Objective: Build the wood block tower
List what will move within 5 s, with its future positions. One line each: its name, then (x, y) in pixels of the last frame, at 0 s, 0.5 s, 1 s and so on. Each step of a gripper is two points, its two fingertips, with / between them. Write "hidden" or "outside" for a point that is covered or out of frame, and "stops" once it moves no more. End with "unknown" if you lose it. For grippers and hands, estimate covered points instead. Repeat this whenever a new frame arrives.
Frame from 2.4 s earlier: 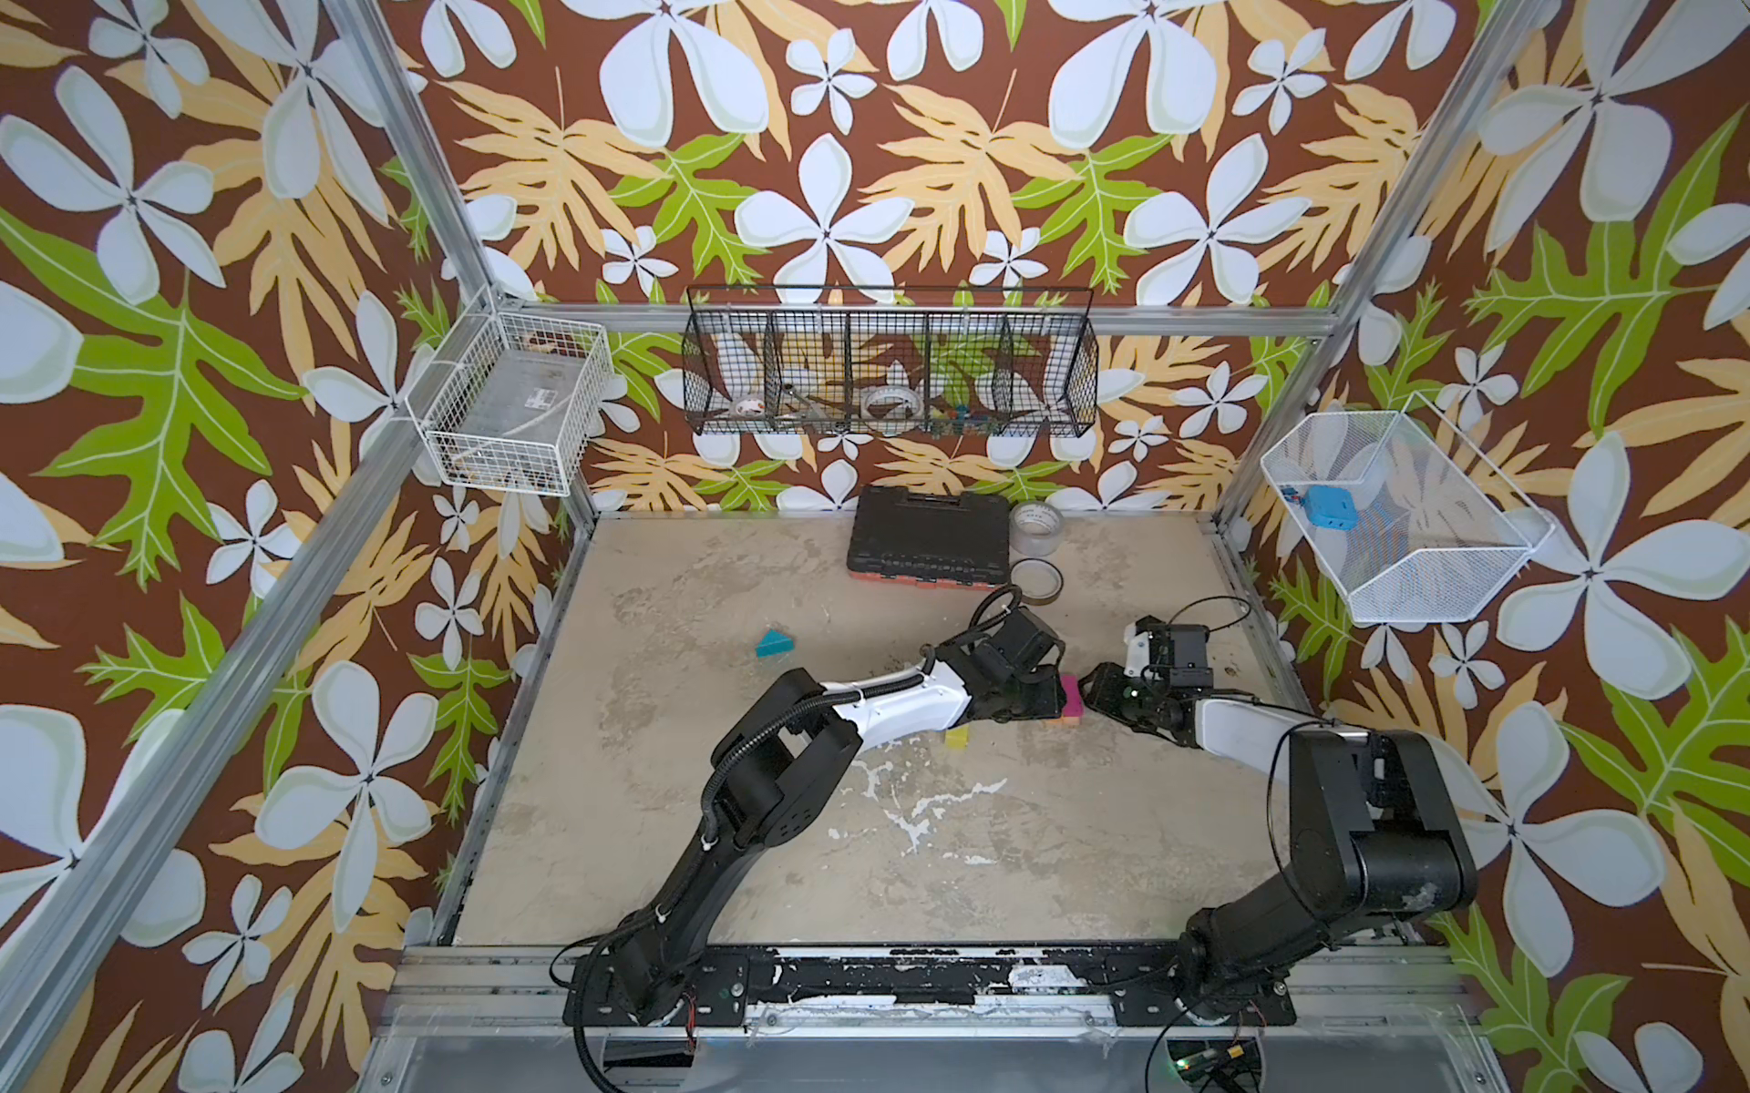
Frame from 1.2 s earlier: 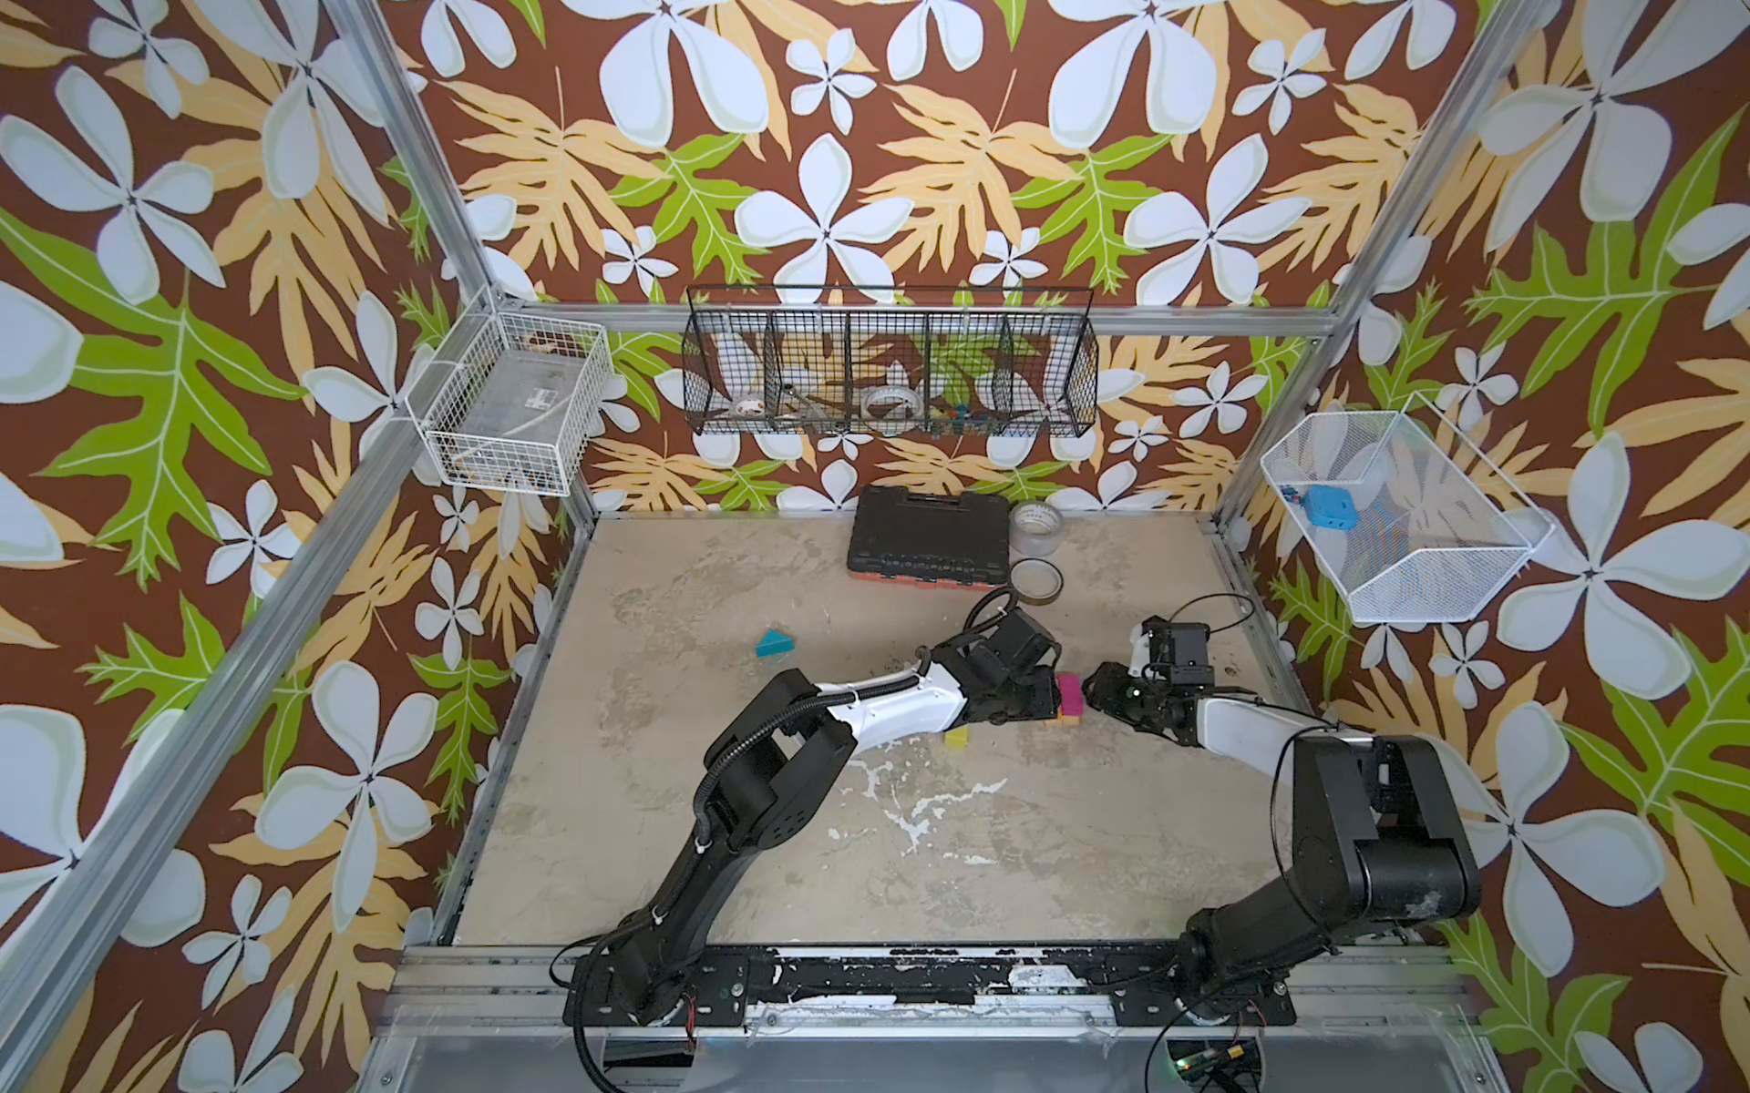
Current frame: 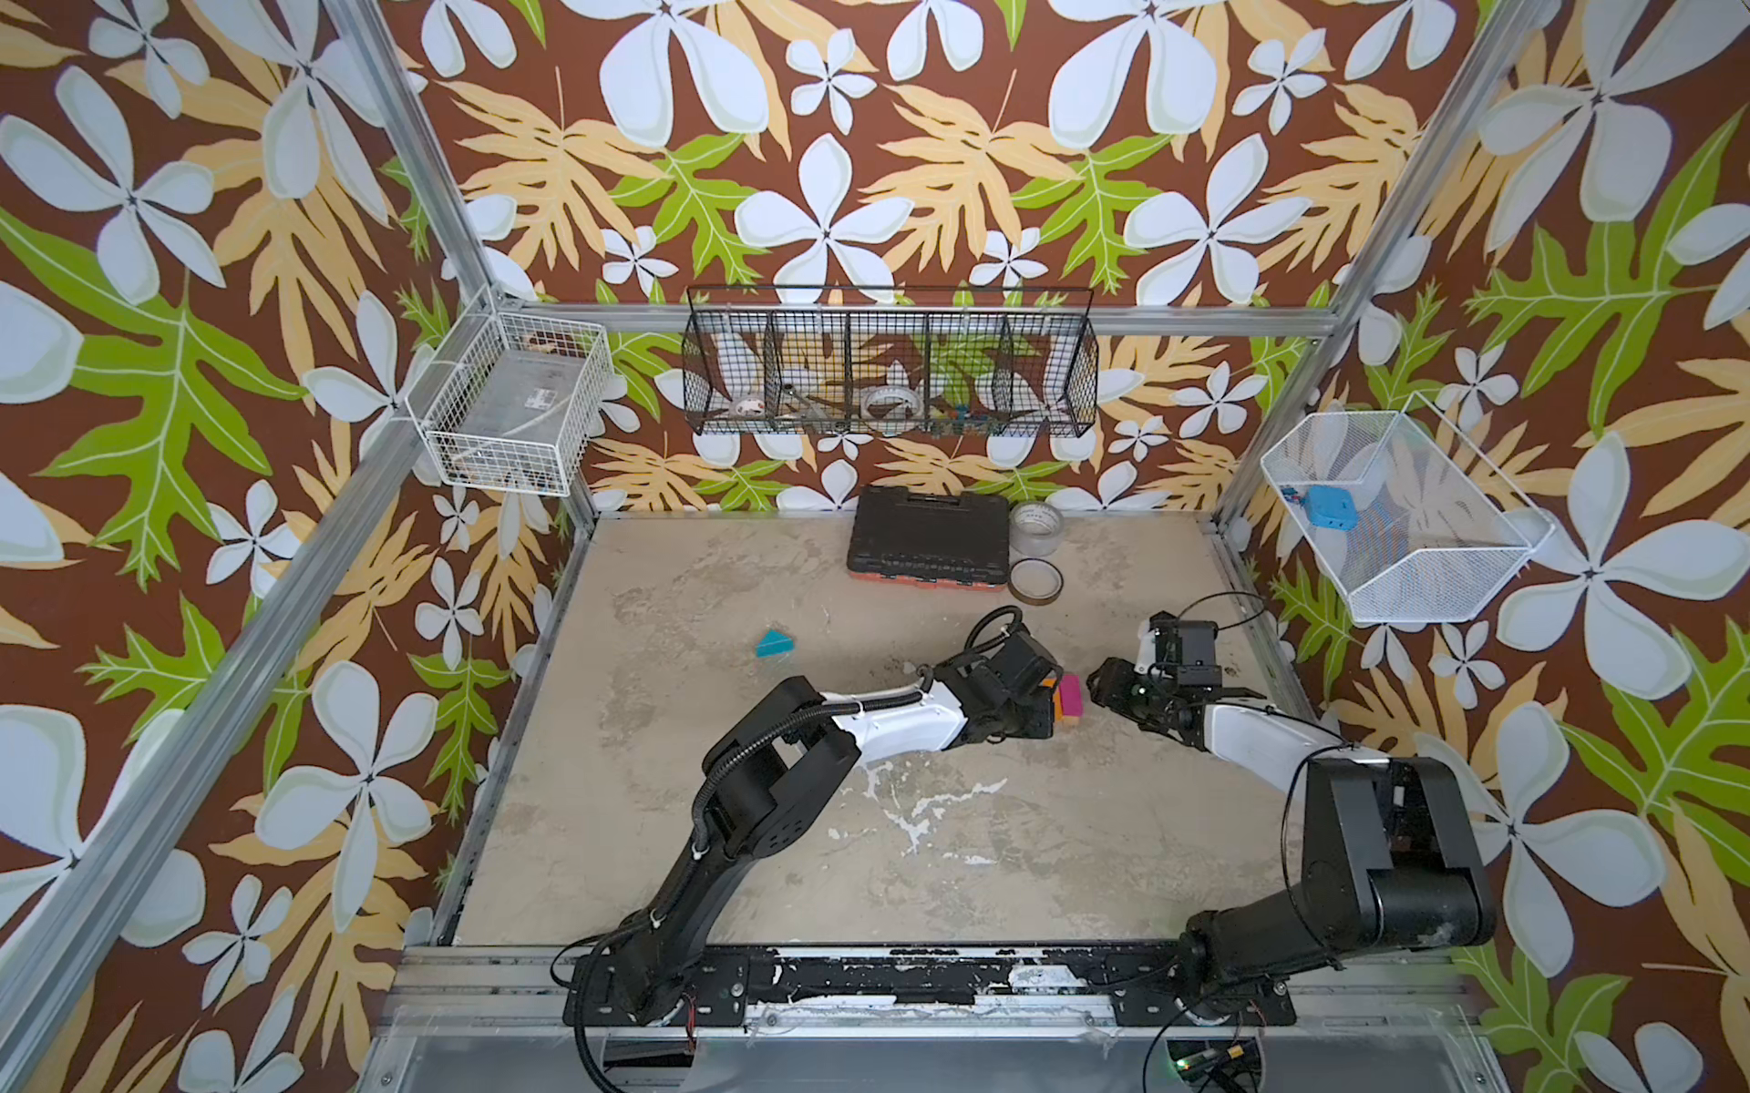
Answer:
robot's left gripper: (1030, 714)/(1055, 715) (1037, 714)/(1058, 715) (1033, 707)/(1062, 708) (1004, 683)/(1034, 684) (745, 639)/(813, 608) (682, 712)/(748, 679) (688, 695)/(755, 663) (695, 693)/(762, 664) (718, 682)/(786, 660) (786, 666)/(847, 662) (800, 667)/(861, 667)
robot's right gripper: (1088, 680)/(1117, 694) (1083, 682)/(1113, 696) (1077, 683)/(1106, 697) (1096, 663)/(1138, 683) (940, 670)/(1001, 664) (922, 723)/(977, 718) (941, 741)/(969, 739) (946, 737)/(964, 736) (972, 649)/(989, 648) (1080, 653)/(1099, 653) (1088, 674)/(1105, 675)

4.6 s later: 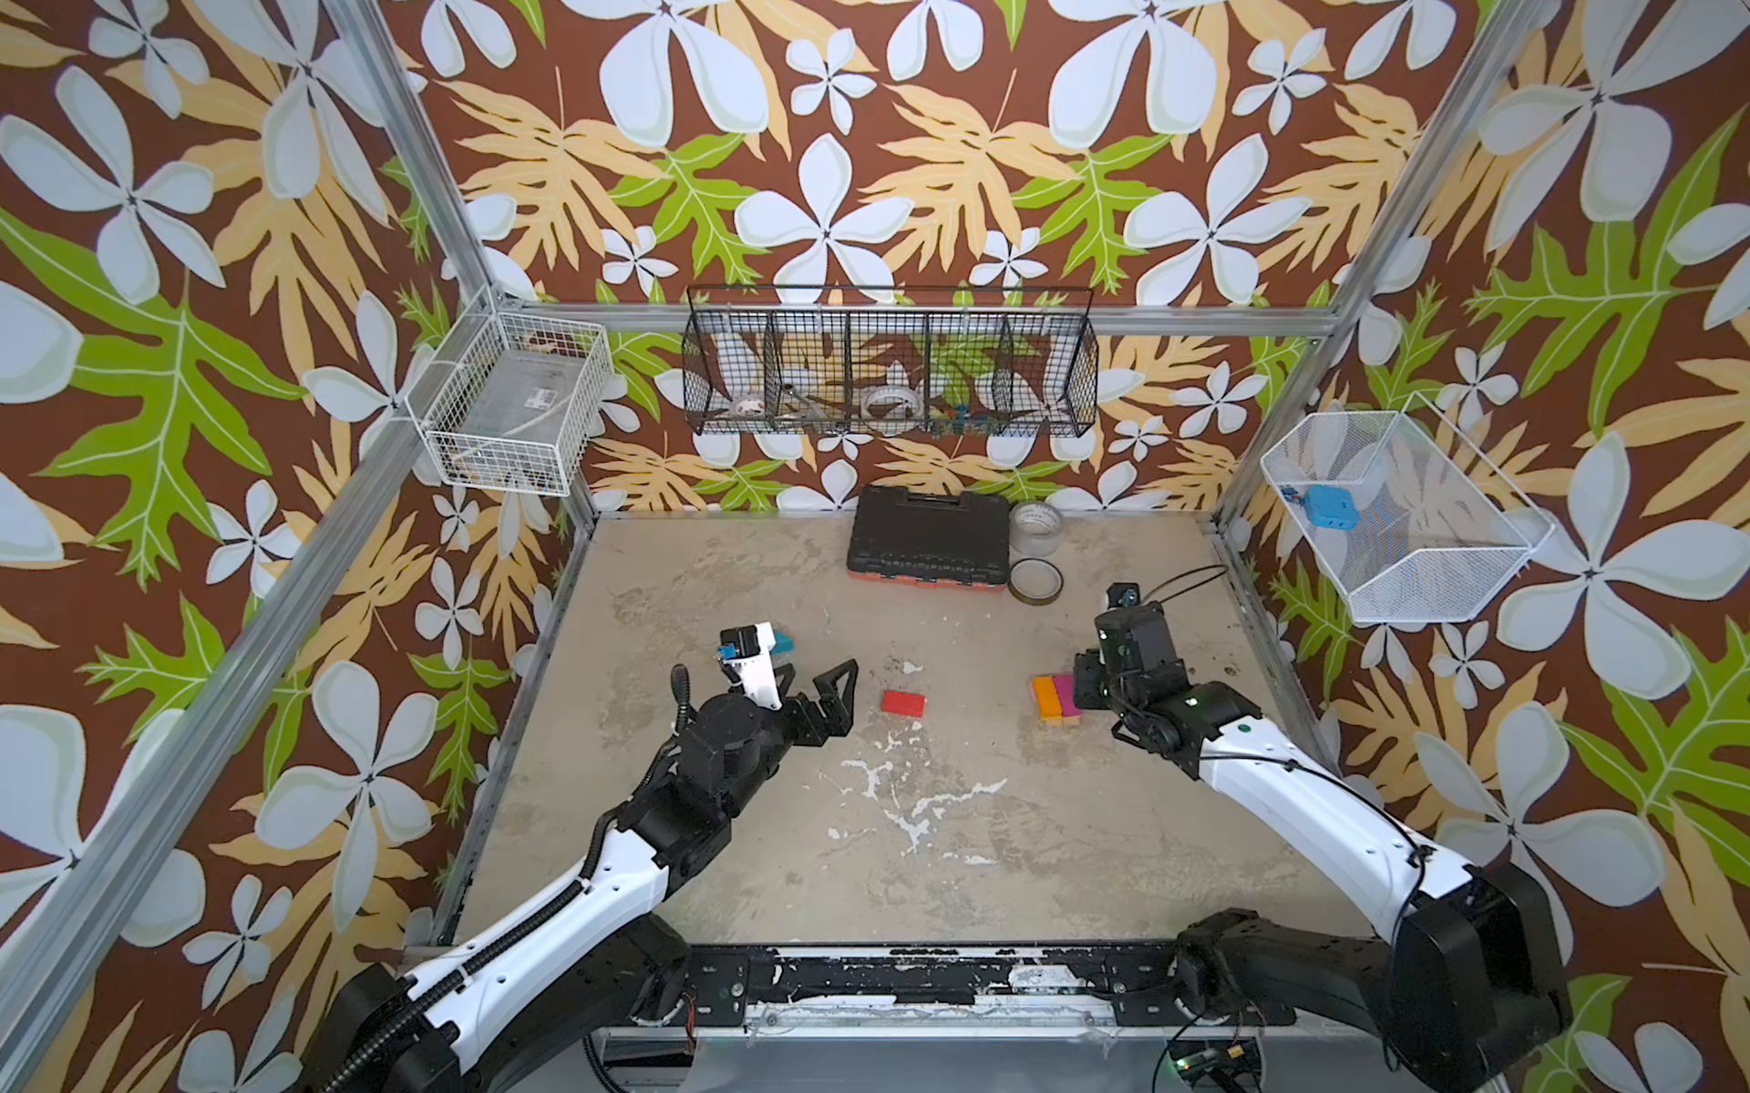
robot's right gripper: (1087, 662)/(1105, 663) (1085, 676)/(1102, 677) (1073, 685)/(1090, 686) (1065, 691)/(1081, 692) stops

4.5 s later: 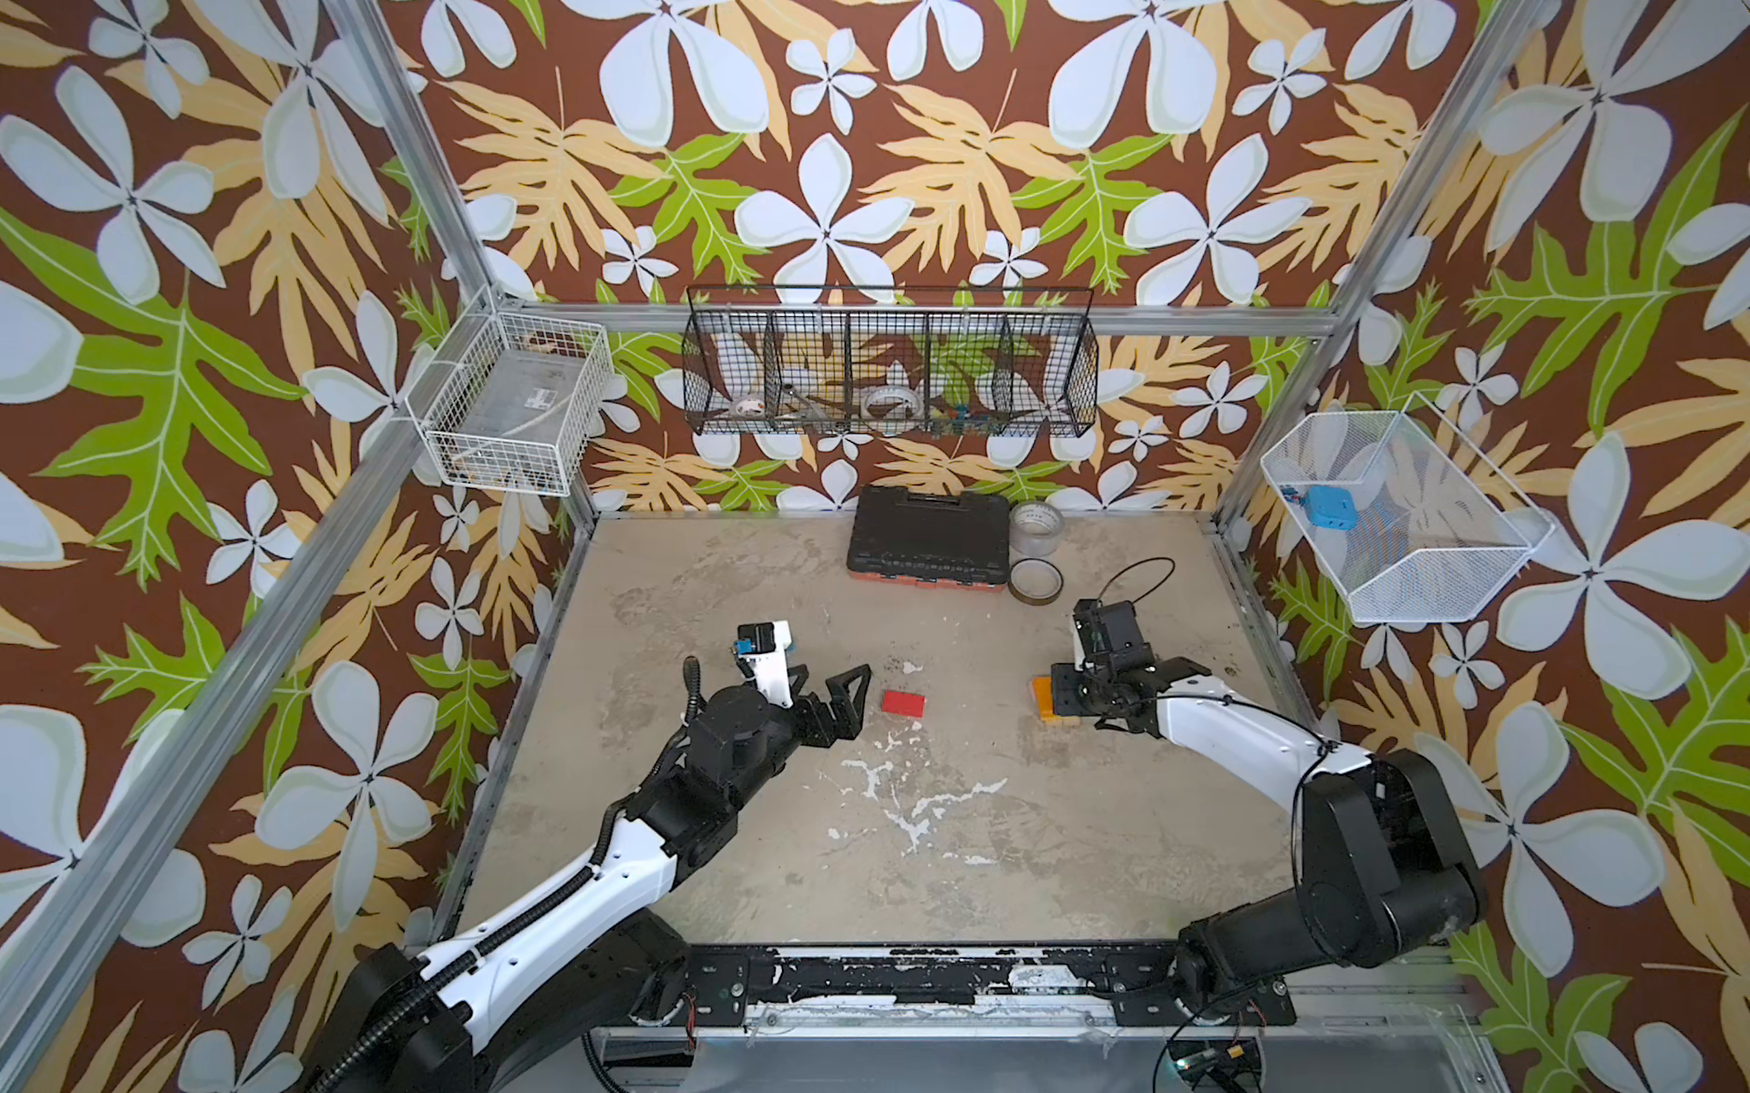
robot's left gripper: (806, 668)/(866, 669) (807, 669)/(867, 670) (808, 670)/(867, 669) (807, 669)/(867, 669) (734, 684)/(799, 654) (750, 714)/(810, 697) (767, 736)/(824, 730) (780, 733)/(837, 731) (790, 722)/(837, 722) (804, 723)/(831, 724) (816, 719)/(838, 720)
robot's right gripper: (1052, 688)/(1086, 688) (1057, 687)/(1078, 687) (1058, 687)/(1076, 687) (1053, 686)/(1085, 686) (1066, 663)/(1121, 666) (1078, 654)/(1142, 658) (1063, 652)/(1122, 662) (1076, 663)/(1145, 669) (1064, 653)/(1130, 659) (1058, 637)/(1122, 646) (1075, 653)/(1145, 659)

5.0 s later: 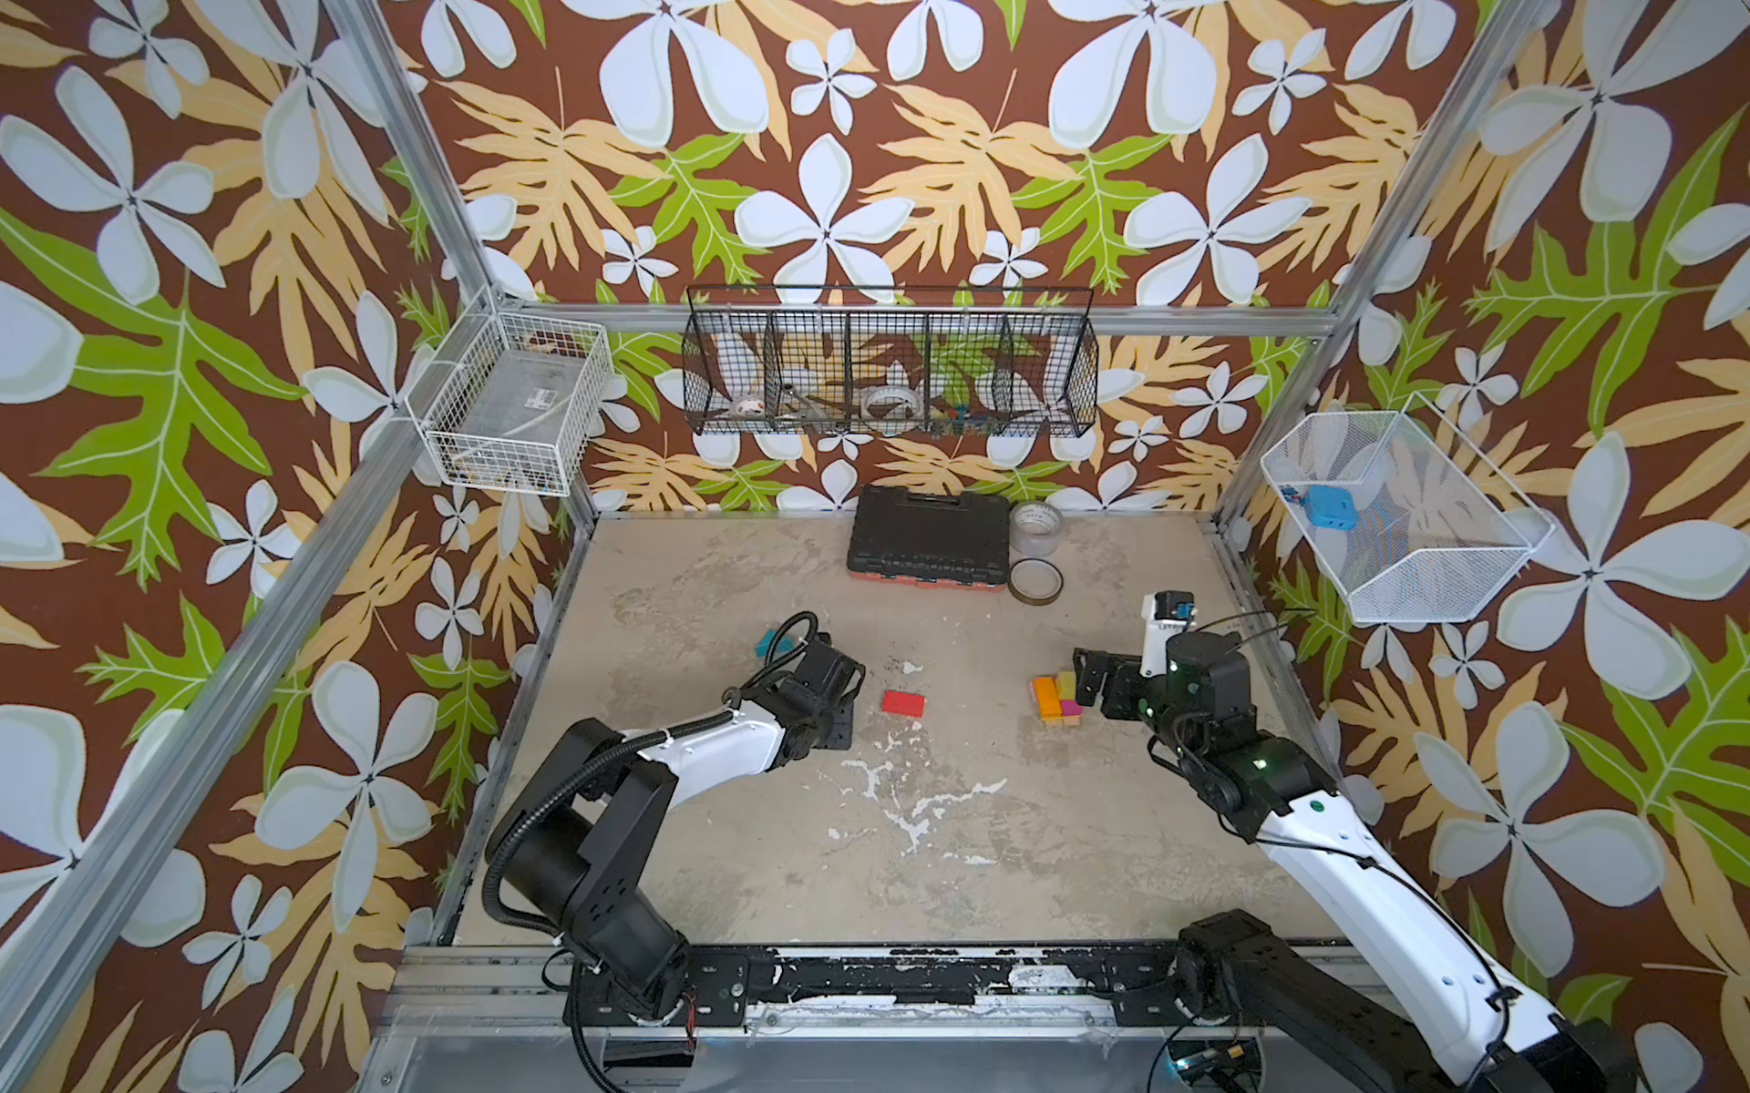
robot's left gripper: (816, 719)/(838, 720) (892, 694)/(914, 703) (958, 696)/(974, 716) (1010, 700)/(1023, 719) (1041, 696)/(1051, 715) (1053, 688)/(1060, 708) stops
robot's right gripper: (1075, 653)/(1145, 659) (1086, 650)/(1159, 655) (1099, 637)/(1173, 645) (1128, 636)/(1200, 653) (1134, 638)/(1203, 660) stops

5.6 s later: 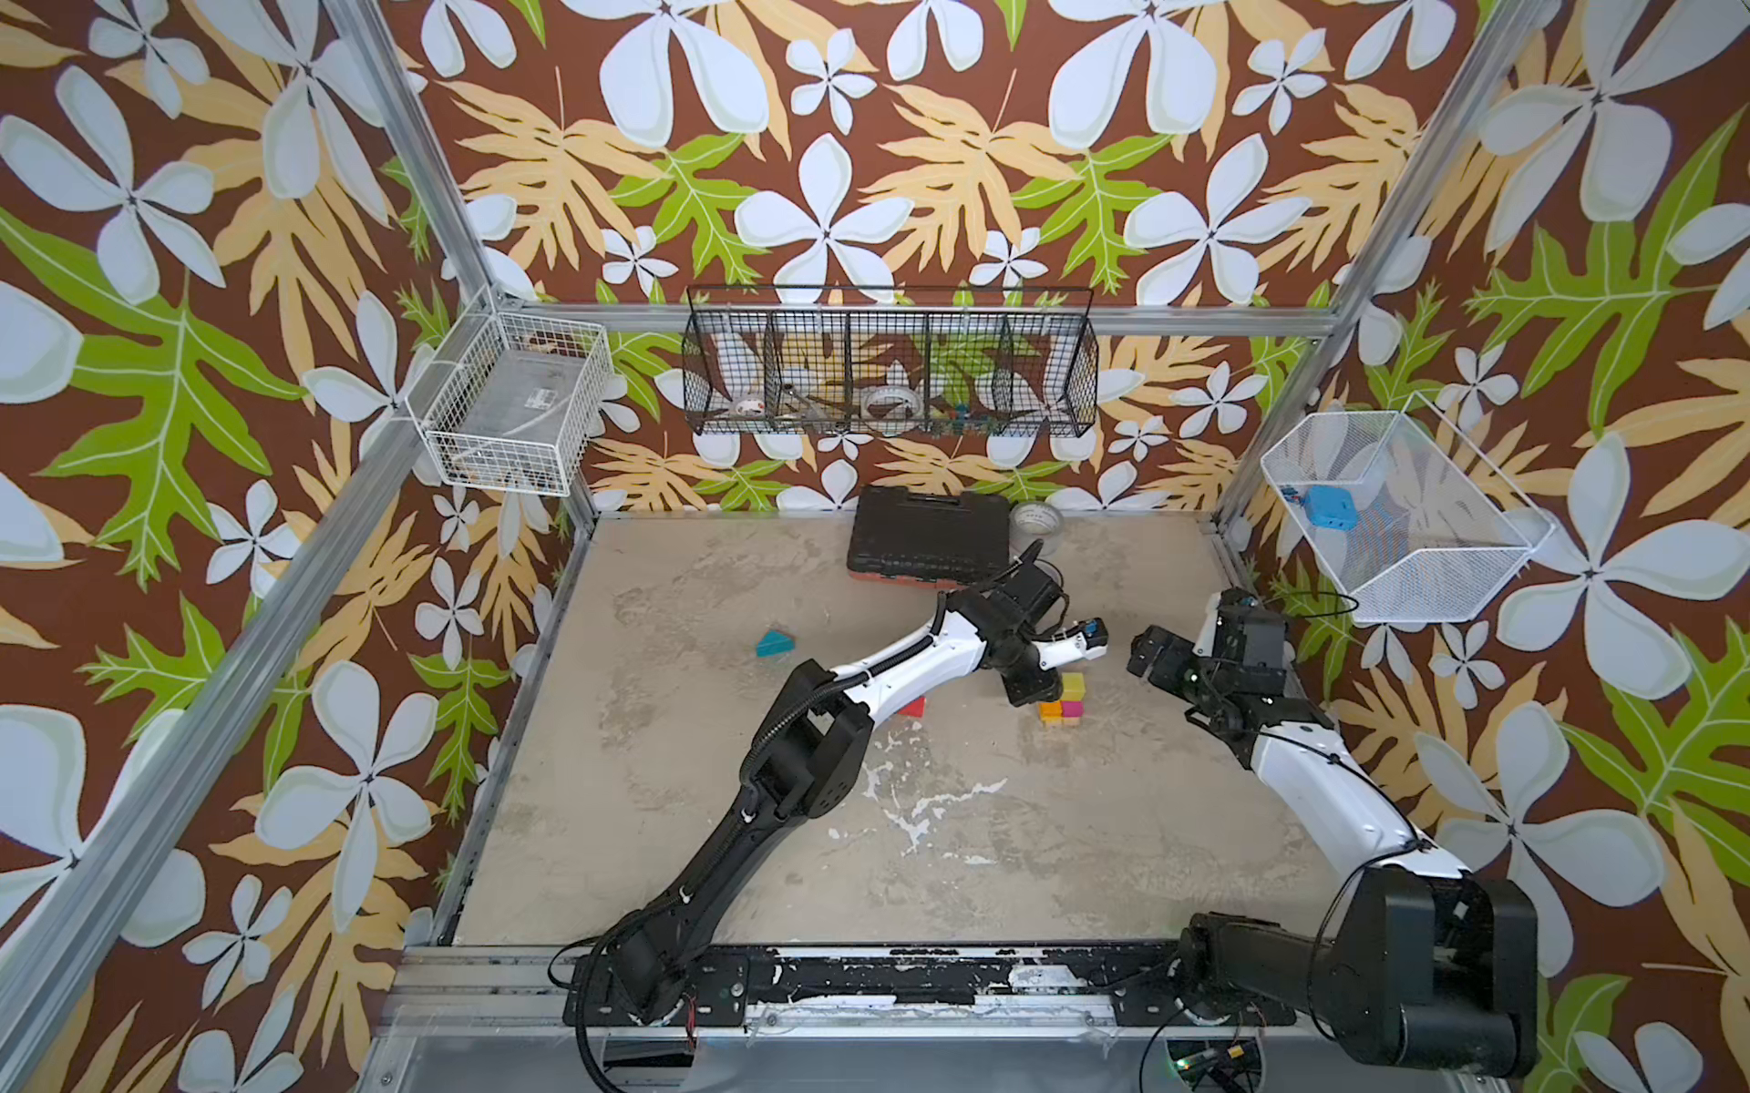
robot's left gripper: (1050, 679)/(1057, 698) (1051, 674)/(1059, 697) (1057, 668)/(1066, 691) (1047, 669)/(1056, 690) (1016, 670)/(1026, 685) (1020, 665)/(1030, 678) (1026, 671)/(1036, 684) (1029, 675)/(1038, 686) (1032, 674)/(1040, 685) (1029, 675)/(1038, 685) (915, 606)/(949, 625)
robot's right gripper: (1135, 641)/(1196, 671) (1135, 641)/(1196, 671) (1134, 641)/(1195, 670) (1131, 654)/(1183, 680) (1116, 673)/(1163, 698) (1103, 678)/(1145, 701) (1097, 679)/(1137, 700) (1089, 678)/(1128, 698) (1086, 678)/(1124, 697) (1085, 677)/(1124, 695) (1106, 654)/(1160, 677)

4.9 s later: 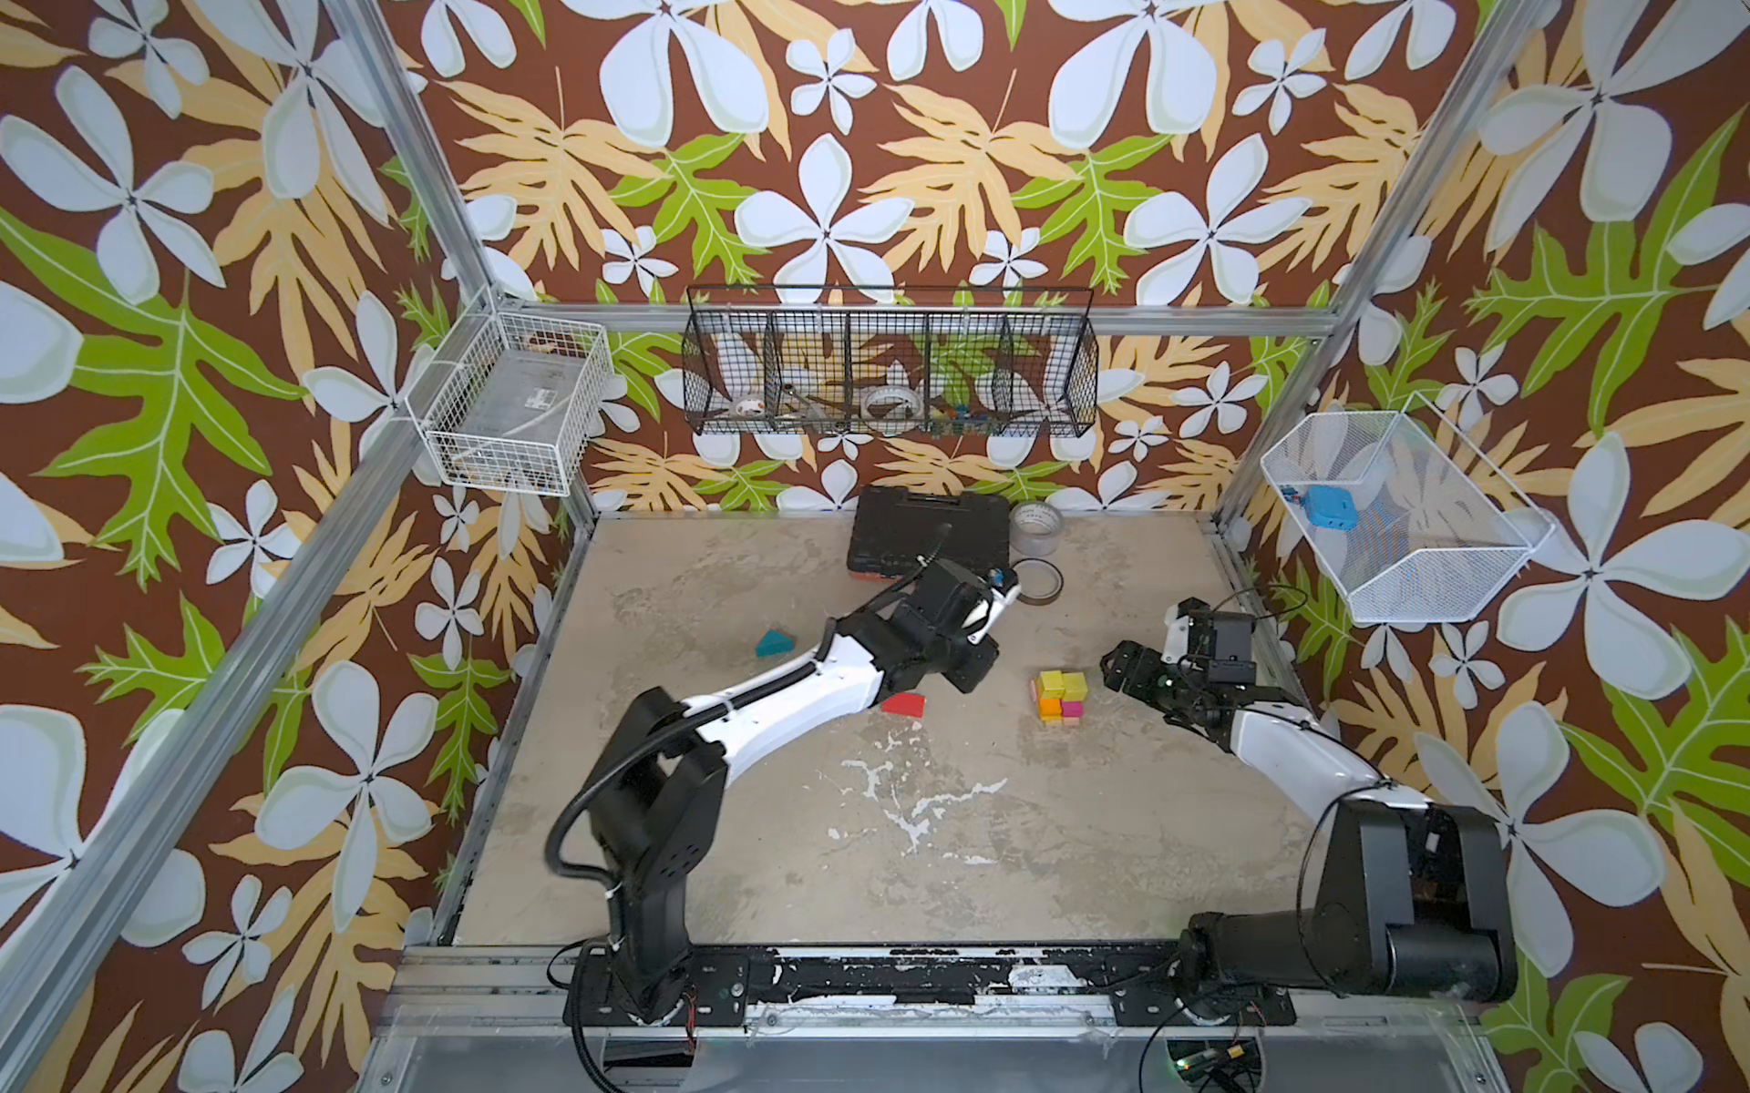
robot's left gripper: (974, 635)/(992, 650) (749, 666)/(823, 667) (711, 673)/(784, 661) (705, 673)/(777, 658) (703, 673)/(776, 656) (704, 673)/(776, 657) (700, 671)/(773, 654) (698, 670)/(771, 654) (700, 668)/(773, 654) (731, 658)/(803, 654) (741, 658)/(812, 656)
robot's right gripper: (1101, 661)/(1150, 683) (1088, 636)/(1148, 652) (886, 663)/(955, 651) (890, 680)/(953, 671) (889, 691)/(951, 685) (880, 690)/(942, 682) (901, 701)/(949, 696) (905, 704)/(944, 700) (915, 689)/(952, 685) (985, 661)/(1026, 655) (1047, 659)/(1088, 657)

